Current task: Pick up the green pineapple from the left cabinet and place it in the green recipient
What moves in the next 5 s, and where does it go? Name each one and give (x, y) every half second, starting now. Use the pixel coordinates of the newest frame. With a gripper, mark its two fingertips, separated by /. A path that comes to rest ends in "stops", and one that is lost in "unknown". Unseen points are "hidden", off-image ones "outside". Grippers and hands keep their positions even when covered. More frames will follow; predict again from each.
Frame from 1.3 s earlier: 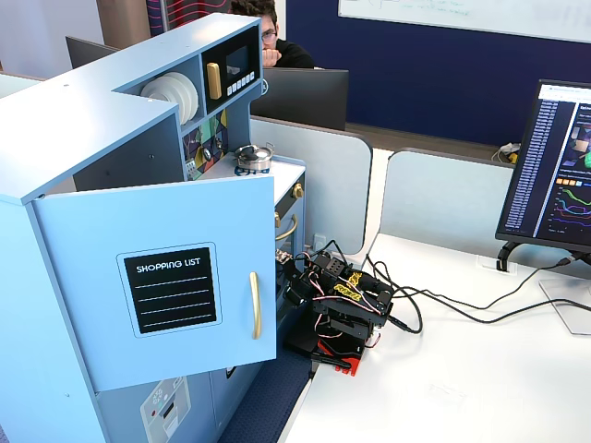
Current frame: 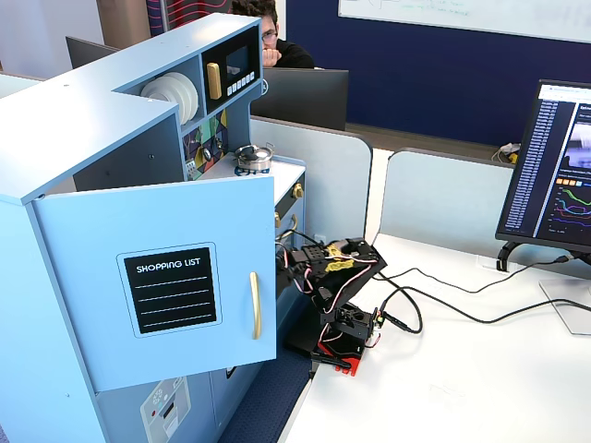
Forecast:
black robot gripper: (231, 279)/(235, 292) (205, 269)/(209, 285) (179, 258)/(183, 279) (170, 260)/(174, 281) (167, 266)/(170, 279) (194, 262)/(196, 273) (229, 231)/(231, 243) (229, 204)/(231, 216) (211, 188)/(214, 201) (192, 172)/(196, 186) (223, 226)/(229, 242)

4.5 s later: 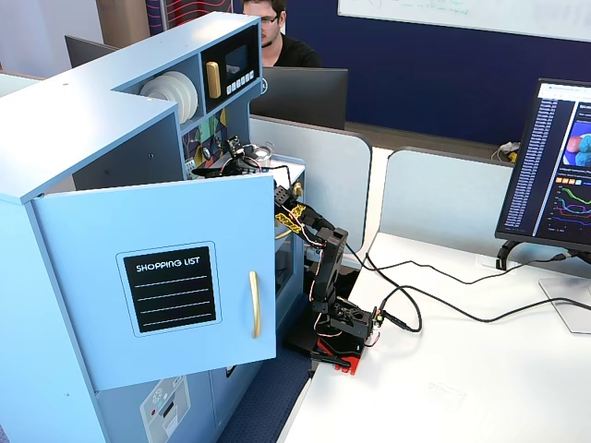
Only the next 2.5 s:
black robot gripper: (192, 172)/(196, 186) (223, 226)/(229, 242) (248, 277)/(255, 291) (252, 299)/(256, 307) stops

